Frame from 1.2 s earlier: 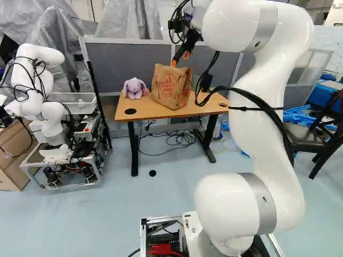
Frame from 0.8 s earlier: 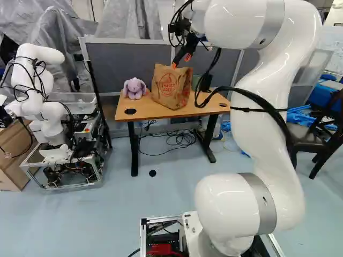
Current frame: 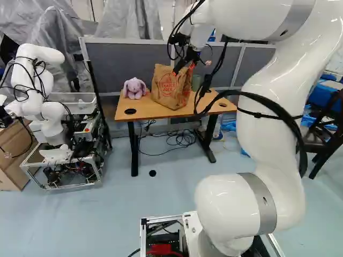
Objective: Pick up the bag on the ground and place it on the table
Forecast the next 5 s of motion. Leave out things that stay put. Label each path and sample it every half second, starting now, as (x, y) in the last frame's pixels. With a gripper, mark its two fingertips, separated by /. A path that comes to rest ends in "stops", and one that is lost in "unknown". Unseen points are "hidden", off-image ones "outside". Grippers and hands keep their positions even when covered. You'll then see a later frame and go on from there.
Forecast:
robot's right gripper: (176, 77)/(190, 69) (177, 84)/(194, 77) (178, 93)/(197, 87) (179, 101)/(199, 97) (178, 108)/(200, 105) (178, 113)/(201, 111) (178, 116)/(201, 115) stops

